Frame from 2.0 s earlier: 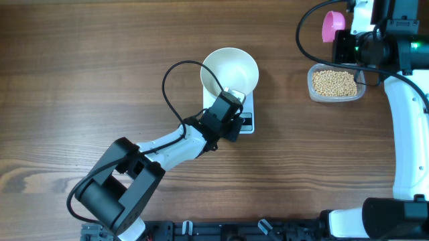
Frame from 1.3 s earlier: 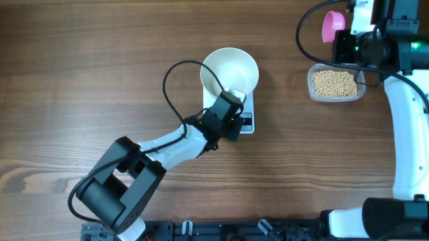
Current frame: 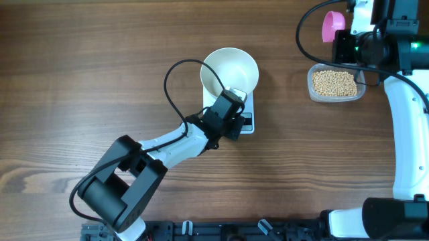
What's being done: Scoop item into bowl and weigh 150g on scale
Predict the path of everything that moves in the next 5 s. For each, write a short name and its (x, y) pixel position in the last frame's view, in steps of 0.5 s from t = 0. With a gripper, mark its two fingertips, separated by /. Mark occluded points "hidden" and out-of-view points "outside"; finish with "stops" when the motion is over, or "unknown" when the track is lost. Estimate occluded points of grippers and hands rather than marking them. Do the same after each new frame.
pink measuring scoop: (335, 31) (335, 31) (335, 31) (335, 31) (335, 31) (335, 31) (334, 34) (333, 38) (334, 42) (345, 41) (357, 46)
robot's left gripper: (235, 119)/(235, 119) (235, 119)/(235, 119) (235, 119)/(235, 119) (234, 120)/(234, 120) (230, 123)/(230, 123) (234, 114)/(234, 114) (177, 73)/(178, 73) (37, 98)/(58, 68) (10, 115)/(26, 82) (71, 110)/(84, 84) (117, 111)/(131, 93)
robot's right gripper: (339, 44)/(340, 44) (339, 44)/(340, 44) (339, 44)/(340, 44) (339, 45)/(340, 45) (339, 45)/(340, 45) (339, 44)/(340, 44) (339, 44)/(340, 44) (339, 46)/(340, 46) (338, 57)/(338, 57) (342, 55)/(343, 55) (361, 56)/(362, 56)

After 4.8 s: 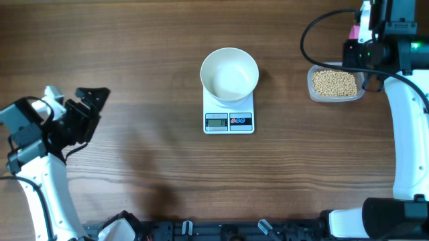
pink measuring scoop: (359, 41) (354, 54) (349, 68) (350, 73) (350, 76) (351, 78) (351, 80) (351, 79) (351, 79) stops
robot's left gripper: (101, 114)/(110, 91) (137, 112)/(160, 100) (114, 89)/(147, 85) (135, 82)/(163, 89) (147, 84)/(172, 90) (180, 104)/(202, 118) (170, 105)/(196, 115) (169, 108)/(196, 116) stops
robot's right gripper: (359, 56)/(360, 56) (353, 59)/(354, 58) (357, 75)/(357, 75) (356, 81)/(356, 81) (357, 82)/(357, 82) (354, 86)/(355, 86) stops

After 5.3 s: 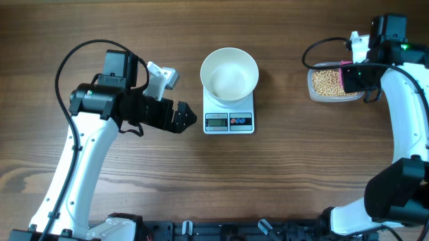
pink measuring scoop: (349, 75) (348, 78) (350, 79) (345, 82) (339, 83) (336, 83) (335, 83) (337, 82) (342, 81) (344, 80) (344, 79)
robot's right gripper: (353, 83)/(353, 83) (352, 85)/(352, 85) (350, 90)/(351, 90) (340, 91)/(340, 90) (337, 93)/(338, 93) (333, 93)/(333, 93) (338, 94)/(339, 94) (348, 93)/(348, 93) (352, 93)/(352, 93) (360, 94)/(360, 94) (365, 94)/(365, 95)

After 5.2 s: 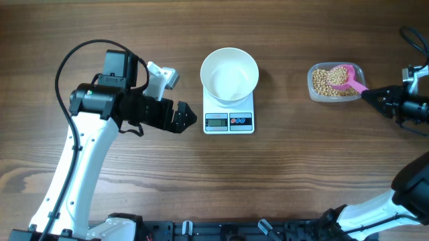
pink measuring scoop: (345, 78) (339, 76) (328, 71) (288, 59) (254, 61) (241, 65) (238, 63) (238, 60) (235, 64) hidden (249, 42)
robot's right gripper: (363, 94)/(363, 94) (359, 94)/(359, 95) (351, 90)/(351, 91) (310, 73)/(310, 73) (269, 69)/(269, 69) (259, 73)/(259, 73) (247, 74)/(247, 74) (254, 69)/(254, 69) (248, 77)/(248, 76) (246, 77)/(246, 76) (253, 66)/(253, 65)

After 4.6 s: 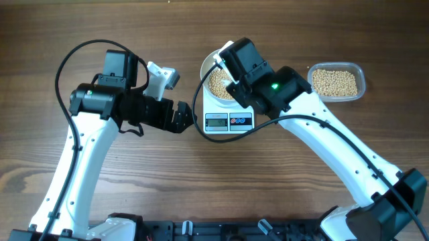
pink measuring scoop: hidden (249, 42) (361, 46) (366, 56) (353, 72) (349, 79) (343, 81) (336, 83) (333, 84) (335, 85) (339, 84)
robot's right gripper: (247, 76)/(247, 76) (263, 58)/(263, 58) (369, 64)/(370, 64) (375, 73)/(376, 73) (360, 82)/(360, 82) (359, 84)/(359, 84) (344, 93)/(345, 93) (334, 94)/(334, 94) (333, 99)/(333, 99) (342, 101)/(342, 101) (347, 100)/(347, 100)

